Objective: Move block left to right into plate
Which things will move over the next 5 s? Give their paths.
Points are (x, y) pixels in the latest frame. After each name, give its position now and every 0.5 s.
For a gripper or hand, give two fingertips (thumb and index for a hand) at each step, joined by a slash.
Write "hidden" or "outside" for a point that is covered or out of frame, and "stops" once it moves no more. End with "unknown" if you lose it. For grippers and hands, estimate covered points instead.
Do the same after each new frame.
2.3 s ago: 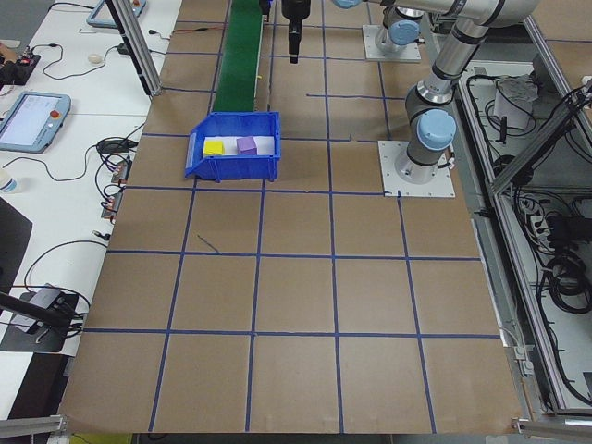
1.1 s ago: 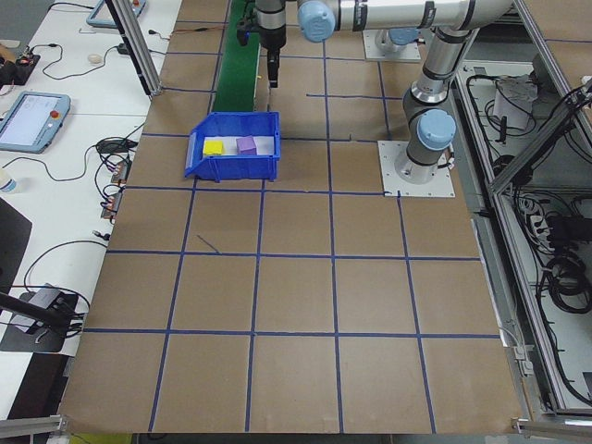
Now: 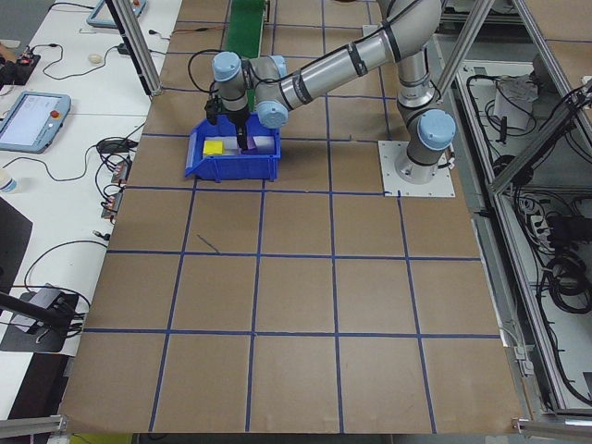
purple block: (246, 146) (243, 143) (239, 140) (235, 124) (228, 95) (229, 93) (231, 95) (233, 96) hidden hidden hidden
robot's left gripper: (245, 148)/(243, 129) (249, 153)/(249, 143) (244, 149)/(244, 143) (234, 129)/(234, 123) (228, 97)/(229, 91) (230, 93)/(233, 85) (233, 102)/(238, 85) (235, 92)/(241, 75) (229, 103)/(234, 85) (210, 130)/(215, 111) (205, 145)/(211, 127)

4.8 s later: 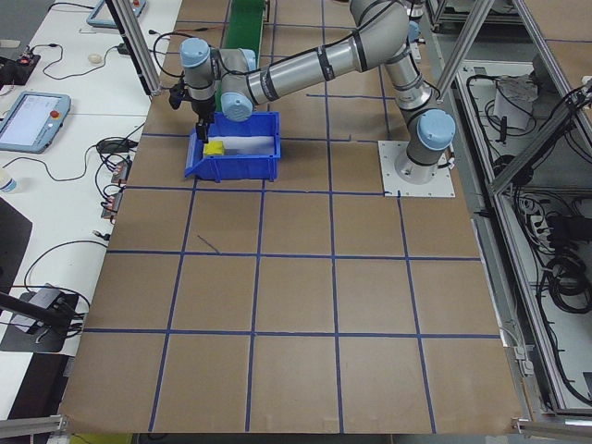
purple block: hidden hidden (237, 66) (238, 62) (238, 58) hidden hidden hidden hidden hidden (243, 30)
yellow block: (214, 150) (214, 150) (214, 149) (222, 130) (231, 112) (234, 103) (233, 100) (232, 98) (232, 93) (233, 88) (233, 83)
human hand: outside outside outside outside (3, 25)/(6, 20) (7, 29)/(11, 25) (13, 35)/(19, 32) (19, 42)/(27, 39) (22, 43)/(30, 39) stops
robot's left gripper: (206, 141)/(211, 123) (206, 151)/(212, 133) (211, 155)/(214, 147) (212, 151)/(214, 144) (224, 125)/(225, 117) (240, 94)/(242, 86) (233, 96)/(235, 89) (230, 103)/(233, 89) (228, 98)/(232, 82) (239, 77)/(243, 60) (257, 70)/(260, 52)

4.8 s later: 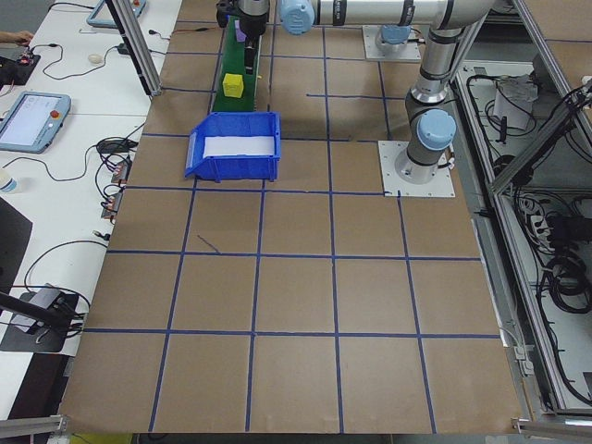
purple block: (242, 31) (243, 28) (244, 24) (245, 20) (246, 16) hidden hidden hidden hidden hidden hidden
yellow block: (233, 85) (234, 80) (235, 75) (236, 70) (237, 64) (238, 59) (238, 54) (239, 49) (240, 44) (241, 39) (241, 35)
robot's left gripper: (249, 74)/(253, 55) (268, 66)/(271, 49) (276, 69)/(279, 51) (286, 69)/(287, 50) stops
robot's right gripper: outside (243, 5)/outside (241, 19)/(242, 12) (242, 22)/(242, 15) (243, 19)/(244, 13) (249, 21)/(249, 19) outside outside outside outside outside

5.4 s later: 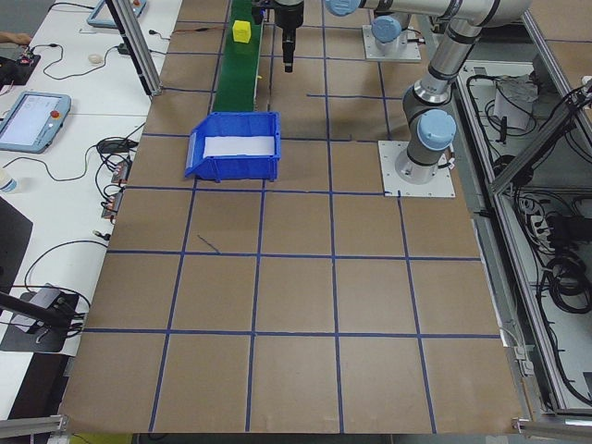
yellow block: (241, 31) (242, 27) (243, 22) (244, 18) (244, 14) hidden hidden hidden hidden hidden hidden
robot's right gripper: outside outside (242, 9)/(246, 4) (243, 14)/(247, 10) (244, 15)/(244, 13) outside outside outside outside outside outside

